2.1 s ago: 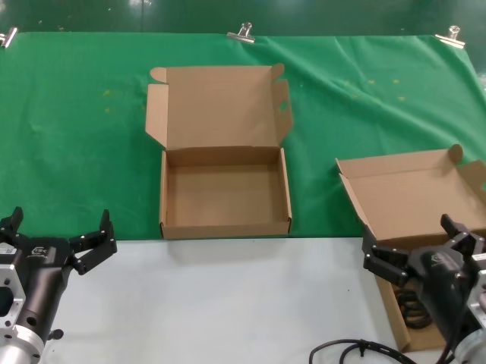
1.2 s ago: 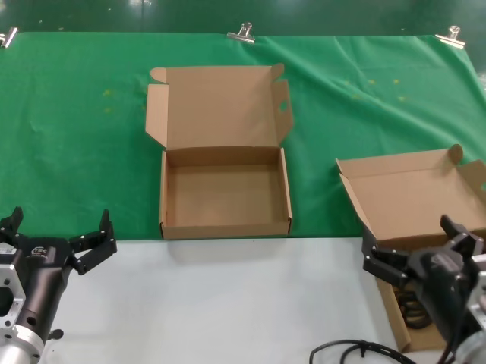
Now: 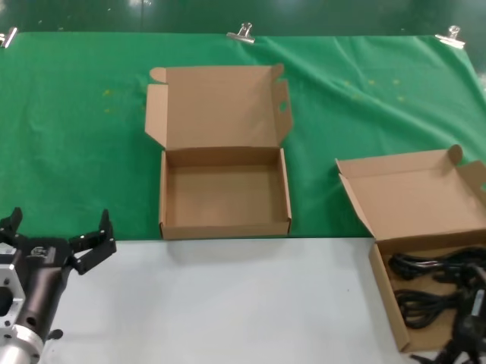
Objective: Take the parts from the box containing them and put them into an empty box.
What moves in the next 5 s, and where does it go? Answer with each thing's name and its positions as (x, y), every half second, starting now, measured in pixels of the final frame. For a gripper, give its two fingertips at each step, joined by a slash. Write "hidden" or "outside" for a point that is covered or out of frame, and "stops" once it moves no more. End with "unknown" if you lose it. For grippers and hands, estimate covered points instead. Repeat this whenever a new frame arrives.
black bundled power cord: (448, 304) (448, 304) (448, 304) (448, 304) (448, 304) (449, 306) (451, 312) (455, 310) (450, 289) (371, 251) (291, 214)
robot's right gripper: (417, 362)/(439, 284) (476, 345)/(467, 262) (478, 327)/(457, 250) (470, 330)/(449, 256) (470, 332)/(451, 266) (467, 329)/(453, 281) (463, 319)/(456, 297) (467, 313)/(464, 302) outside/(483, 281) (451, 236)/(448, 225) (310, 219)/(306, 208)

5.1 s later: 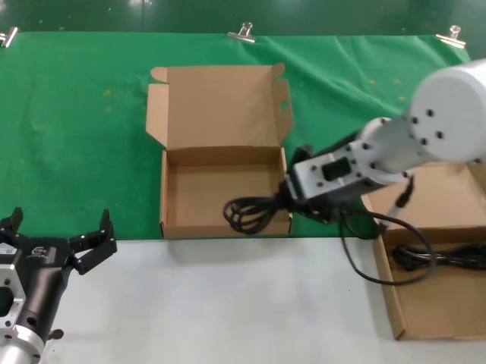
black bundled power cord: (276, 206) (240, 180) (225, 183) (218, 201) stops
robot's right gripper: (291, 213)/(287, 203) (249, 188)/(245, 177) (241, 177)/(237, 165) (246, 184)/(236, 158) (248, 198)/(236, 151) (219, 222)/(225, 150) (220, 223)/(254, 152) (259, 219)/(316, 165) (328, 228)/(399, 197) (384, 243)/(462, 229) (384, 243)/(463, 229)

